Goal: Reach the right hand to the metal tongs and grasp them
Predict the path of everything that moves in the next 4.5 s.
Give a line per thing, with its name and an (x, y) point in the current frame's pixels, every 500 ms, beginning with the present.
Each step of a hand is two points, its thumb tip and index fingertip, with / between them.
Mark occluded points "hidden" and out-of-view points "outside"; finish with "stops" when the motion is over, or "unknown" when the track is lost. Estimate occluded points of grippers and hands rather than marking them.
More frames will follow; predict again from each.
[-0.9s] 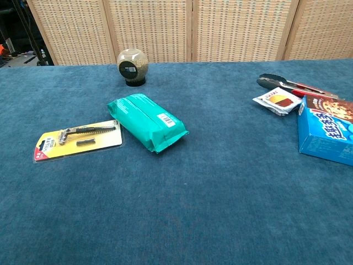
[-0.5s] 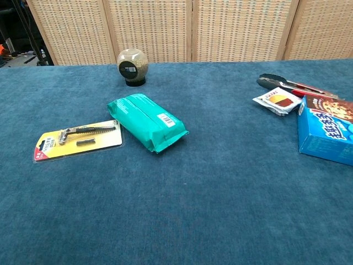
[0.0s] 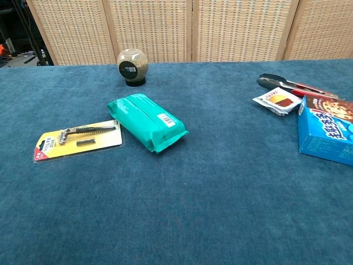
five-fingered robot hand: outside outside outside outside (343, 41)/(326, 14) (341, 67)/(326, 47) (327, 84)/(311, 67) (320, 89)/(304, 73) (317, 94)/(300, 80) (316, 94)/(298, 83)

